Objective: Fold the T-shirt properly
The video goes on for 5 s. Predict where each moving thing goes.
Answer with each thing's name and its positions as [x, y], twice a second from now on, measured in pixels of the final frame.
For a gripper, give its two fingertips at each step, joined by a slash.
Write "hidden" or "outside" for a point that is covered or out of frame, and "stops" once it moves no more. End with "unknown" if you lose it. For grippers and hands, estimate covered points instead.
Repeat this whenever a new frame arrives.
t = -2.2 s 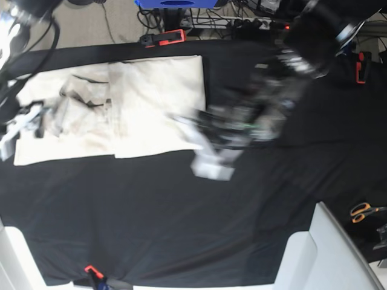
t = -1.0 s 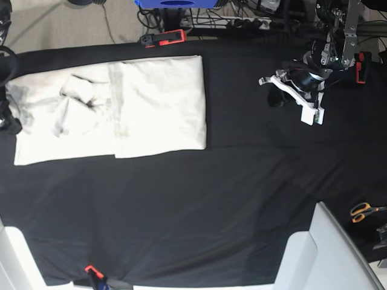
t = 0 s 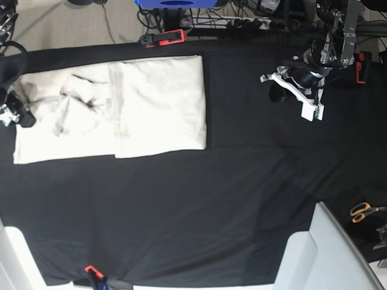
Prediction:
white T-shirt: [112, 109] [112, 109] [112, 109] [112, 109] [113, 109] [115, 107] [129, 107] [143, 107] [150, 106] [153, 105] [156, 105]
robot's left gripper: [273, 100]/[273, 100] [273, 100]/[273, 100] [273, 100]/[273, 100] [274, 105]/[273, 105] [273, 104]/[273, 104] [281, 103]/[281, 103] [311, 91]/[311, 91] [315, 82]/[315, 82] stops
robot's right gripper: [32, 124]/[26, 116] [34, 124]/[27, 114] [39, 134]/[30, 120] [35, 126]/[25, 113] [44, 116]/[42, 115] [46, 118]/[44, 118] [70, 126]/[67, 126] [117, 118]/[114, 118] [146, 111]/[143, 111] [165, 107]/[161, 108] [182, 109]/[178, 109]

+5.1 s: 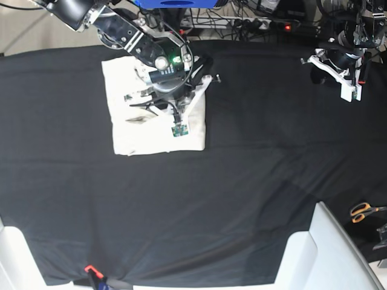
white T-shirt: [157, 105] [157, 105] [158, 105] [158, 105] [158, 105] [158, 105] [159, 105] [160, 105] [164, 104] [166, 103] [167, 103]
robot's left gripper: [314, 81]/[314, 81] [314, 81]/[314, 81] [314, 82]/[314, 82] [315, 79]/[315, 79] [316, 82]/[316, 82] [317, 82]/[316, 82] [316, 81]/[316, 81] [317, 81]/[316, 82] [317, 81]/[316, 81] [317, 82]/[317, 82] [296, 83]/[296, 83]
robot's right gripper: [180, 110]/[176, 110] [178, 112]/[175, 113] [184, 113]/[181, 114] [209, 109]/[183, 117] [197, 128]/[168, 134] [132, 112]/[131, 112] [136, 119]/[136, 119] [159, 124]/[159, 124] [185, 131]/[185, 131] [194, 147]/[194, 148] [157, 137]/[157, 137]

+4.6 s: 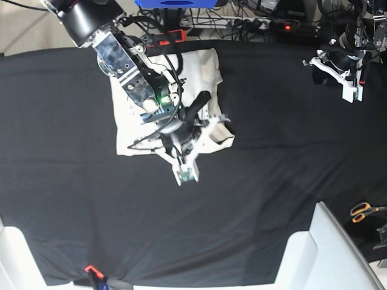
white T-shirt: [167, 103] [167, 103] [167, 103] [167, 103] [166, 103] [164, 103] [184, 116] [183, 123] [177, 129] stops
robot's left gripper: [317, 82]/[317, 82] [282, 86]/[282, 86] [228, 106]/[206, 100] [205, 97]/[184, 88] [175, 96]/[156, 87] [171, 91]/[168, 90] [199, 113]/[197, 110] [211, 125]/[211, 121] [190, 138]/[192, 134] [189, 138]/[191, 134] [189, 141]/[191, 137]
robot's right gripper: [196, 155]/[196, 155] [133, 140]/[133, 140] [100, 130]/[99, 130] [99, 128]/[99, 128] [99, 128]/[98, 128] [97, 129]/[96, 129] [97, 129]/[96, 129] [97, 129]/[96, 129] [96, 131]/[96, 131] [83, 135]/[82, 135] [83, 135]/[82, 135]

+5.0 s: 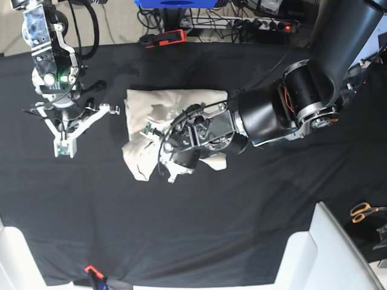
white T-shirt: [175, 130] [178, 138] [180, 143] [180, 143] [180, 143] [180, 144] [179, 141] [179, 140] stops
robot's left gripper: [189, 141]/[191, 137] [188, 166]/[198, 141] [196, 206]/[207, 169] [180, 210]/[189, 171] [203, 135]/[203, 135] [203, 109]/[202, 109] [207, 86]/[207, 86] [213, 114]/[213, 113] [213, 99]/[212, 99] [222, 101]/[222, 101] [231, 99]/[231, 98]
robot's right gripper: [83, 135]/[82, 135] [83, 133]/[82, 133] [83, 134]/[83, 134] [83, 137]/[83, 137] [134, 116]/[133, 117] [154, 121]/[154, 121] [155, 109]/[154, 109] [162, 109]/[161, 109] [154, 108]/[154, 108] [155, 104]/[154, 104] [133, 115]/[133, 115]

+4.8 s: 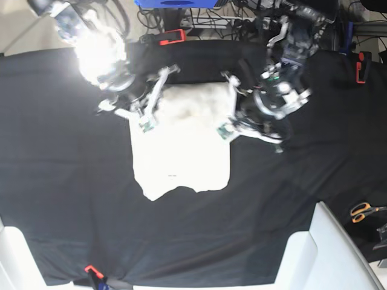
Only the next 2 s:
robot's left gripper: [232, 125]/[232, 125] [238, 52]/[238, 52] [248, 7]/[248, 6] outside outside
robot's right gripper: [155, 114]/[154, 114] [127, 74]/[127, 75] [106, 36]/[106, 36] outside [91, 4]/[91, 4]

